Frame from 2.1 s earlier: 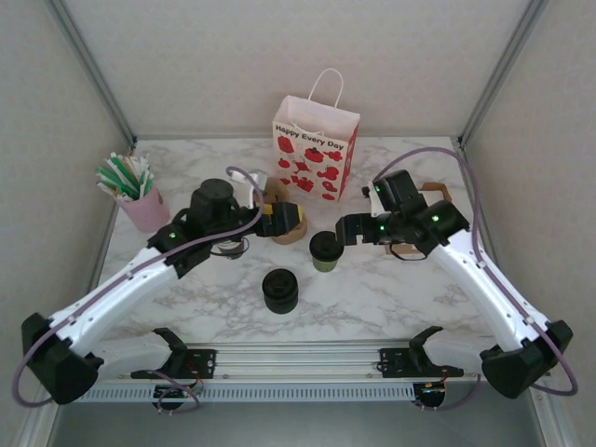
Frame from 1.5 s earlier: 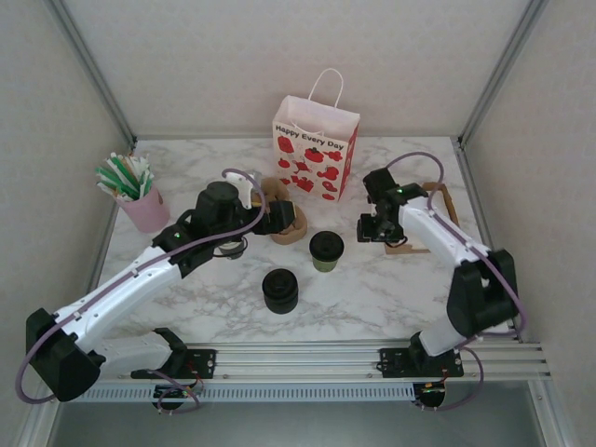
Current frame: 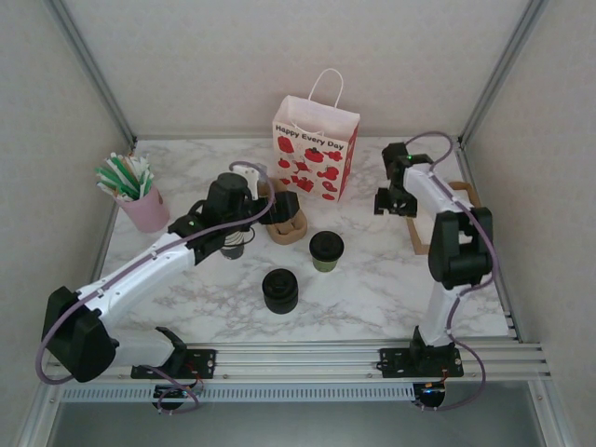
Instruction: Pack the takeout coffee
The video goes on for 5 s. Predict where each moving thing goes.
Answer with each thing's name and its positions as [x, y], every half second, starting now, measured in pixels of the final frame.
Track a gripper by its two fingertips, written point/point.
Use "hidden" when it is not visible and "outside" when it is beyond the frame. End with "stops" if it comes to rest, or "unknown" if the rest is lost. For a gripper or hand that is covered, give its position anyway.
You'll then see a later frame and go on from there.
robot's left gripper: [266, 199]/[295, 197] [263, 169]/[286, 161] [242, 160]/[265, 150] [238, 158]/[259, 148] [237, 158]/[259, 147] [237, 158]/[259, 147] [237, 158]/[259, 147] [237, 158]/[259, 147] [236, 158]/[257, 148] stops
robot's right gripper: [383, 213]/[403, 215] [349, 146]/[367, 145] [329, 143]/[343, 138] [328, 142]/[342, 137] [326, 142]/[340, 136] [327, 140]/[340, 134] [328, 141]/[340, 135] [320, 147]/[331, 141] [326, 138]/[338, 131] [326, 145]/[336, 140] [335, 143]/[336, 142]

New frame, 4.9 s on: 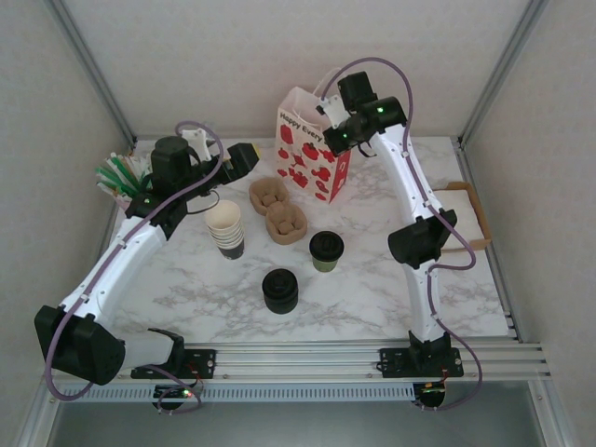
paper gift bag with red print: [316, 145] [344, 161] [381, 183] [384, 192] stops
robot's left gripper: [235, 161]/[256, 151] [238, 165]/[258, 155] [238, 168]/[259, 158] [239, 170]/[260, 160] [240, 171]/[260, 161] [229, 156]/[251, 146] [205, 156]/[222, 139] [216, 175]/[232, 157] [221, 182]/[237, 164] [223, 185]/[239, 168] [223, 185]/[239, 168]
robot's right gripper: [333, 143]/[334, 143] [358, 151]/[358, 151] [383, 180]/[383, 180] [384, 200]/[390, 197] [371, 197]/[407, 188] [310, 190]/[348, 176] [258, 188]/[292, 173] [267, 194]/[289, 185] [270, 204]/[284, 198] stops

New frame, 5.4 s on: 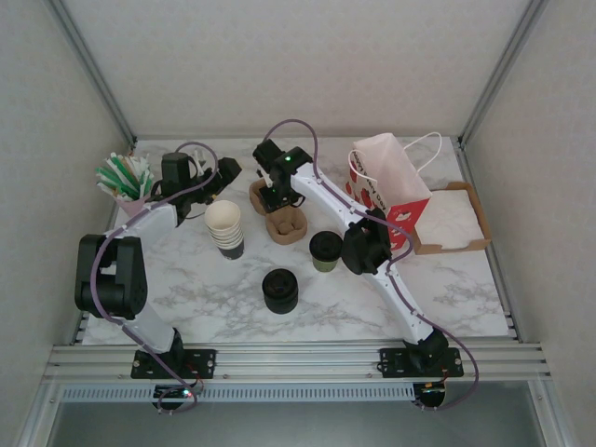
brown pulp cup carrier: [278, 210] [278, 210] [277, 205] [277, 188] [281, 167] [309, 162] [361, 158] [401, 154] [404, 154] [397, 152] [395, 156]
robot's left gripper: [223, 185]/[239, 168] [223, 185]/[240, 168] [224, 184]/[240, 167] [220, 168]/[236, 151] [211, 139]/[229, 125] [232, 142]/[252, 129] [260, 141]/[281, 131] [312, 157]/[334, 151] [342, 167]/[354, 165] [349, 166]/[350, 166] [349, 170]/[349, 170]
robot's right gripper: [272, 208]/[283, 203] [272, 207]/[282, 203] [272, 203]/[281, 199] [272, 186]/[281, 183] [276, 165]/[286, 161] [302, 162]/[312, 158] [356, 157]/[368, 154] [403, 151]/[416, 150] [399, 151]/[411, 150] [389, 146]/[400, 144] [389, 155]/[399, 153]

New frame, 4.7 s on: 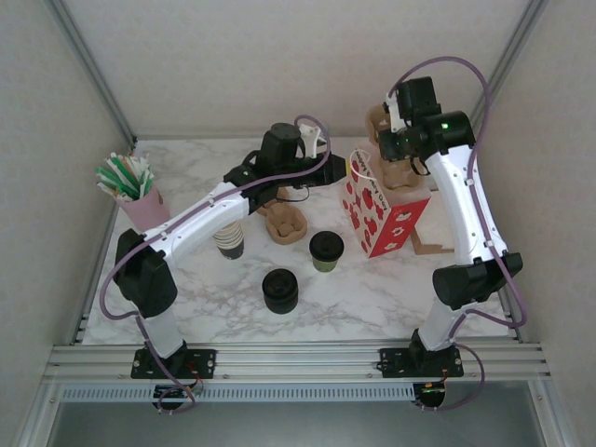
brown pulp cup carrier: [395, 151] [395, 159] [395, 157] [395, 158] [394, 161] [394, 164] [393, 167] [390, 162] [386, 157] [386, 165] [386, 169]
robot's left gripper: [350, 168]/[350, 168] [347, 170]/[347, 170] [335, 172]/[349, 169] [349, 171]/[356, 169] [350, 172]/[350, 172] [348, 172]/[348, 172] [345, 170]/[345, 170] stops
robot's right gripper: [389, 148]/[400, 145] [389, 156]/[399, 155] [388, 155]/[399, 153] [388, 155]/[399, 153] [391, 156]/[402, 154] [386, 162]/[396, 160] [387, 164]/[397, 162] [384, 157]/[394, 155] [382, 153]/[391, 152] [381, 163]/[390, 162] [382, 167]/[391, 166]

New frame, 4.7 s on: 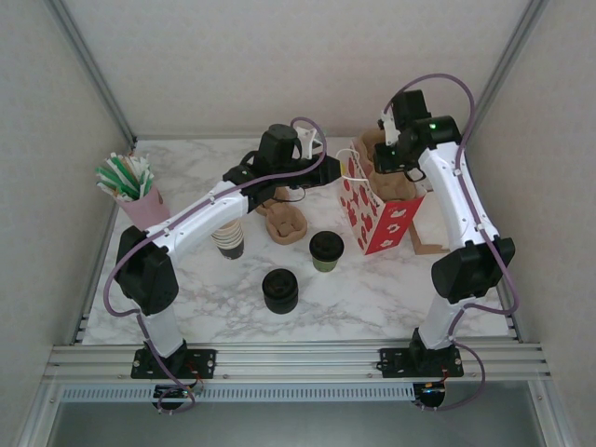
brown pulp cup carrier: [386, 169] [386, 170] [385, 172] [384, 174] [384, 176] [384, 179] [383, 185] [382, 193] [381, 199] [380, 206] hidden
robot's right gripper: [382, 166]/[391, 165] [381, 168]/[390, 167] [379, 170]/[387, 169] [378, 173]/[386, 171] [380, 171]/[389, 168] [378, 179]/[386, 177] [376, 187]/[385, 186] [374, 199]/[382, 197] [371, 206]/[379, 205] [370, 212]/[377, 211] [367, 220]/[375, 219]

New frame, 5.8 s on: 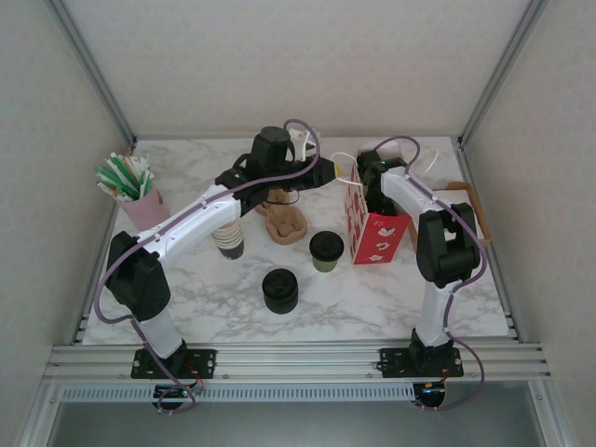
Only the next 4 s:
robot's left gripper: [338, 171]/[338, 171] [336, 174]/[337, 174] [332, 176]/[341, 173] [324, 174]/[346, 169] [317, 158]/[339, 155] [289, 163]/[312, 168] [277, 172]/[302, 176] [259, 176]/[283, 174] [267, 182]/[283, 180]
robot's right gripper: [364, 225]/[376, 224] [358, 213]/[375, 211] [359, 206]/[385, 203] [362, 186]/[397, 183] [372, 176]/[410, 174] [378, 181]/[415, 184] [367, 181]/[400, 181] [318, 220]/[349, 209] [326, 247]/[339, 242]

